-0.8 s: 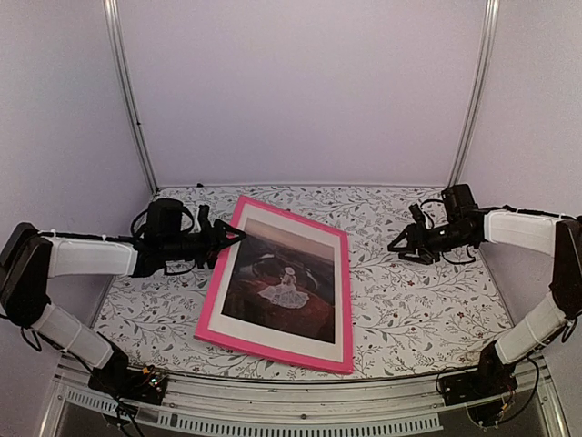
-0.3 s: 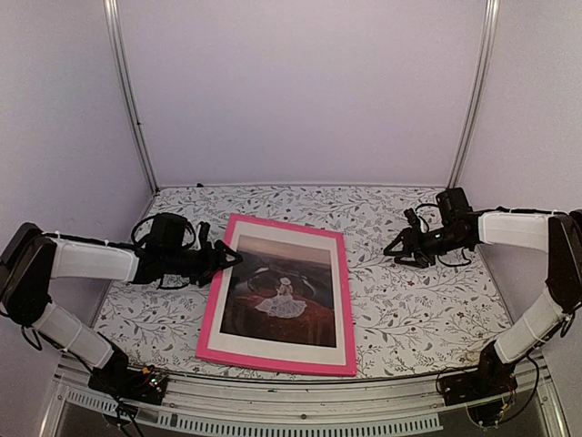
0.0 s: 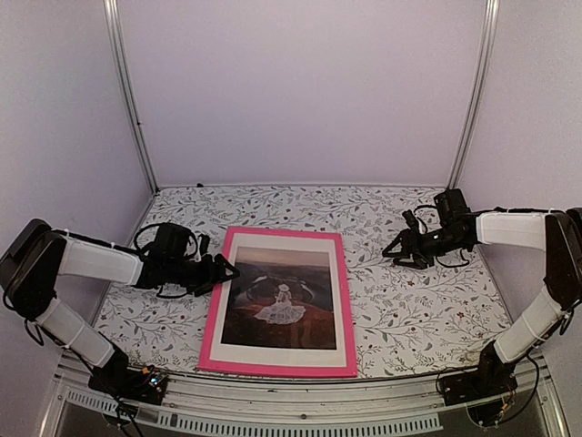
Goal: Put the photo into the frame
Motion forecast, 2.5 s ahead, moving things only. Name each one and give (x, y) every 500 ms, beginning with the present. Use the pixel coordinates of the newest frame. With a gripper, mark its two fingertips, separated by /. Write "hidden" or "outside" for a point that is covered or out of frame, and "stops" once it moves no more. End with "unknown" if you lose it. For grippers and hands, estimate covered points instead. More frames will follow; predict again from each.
robot's left gripper: (221, 284)/(238, 273) (201, 268)/(223, 261) (149, 211)/(183, 205) (126, 196)/(161, 194) (131, 201)/(166, 204) (128, 200)/(163, 202)
robot's right gripper: (384, 254)/(394, 262) (386, 258)/(401, 265) (386, 233)/(413, 234) (402, 212)/(432, 211) (410, 210)/(441, 209) (414, 207)/(445, 205)

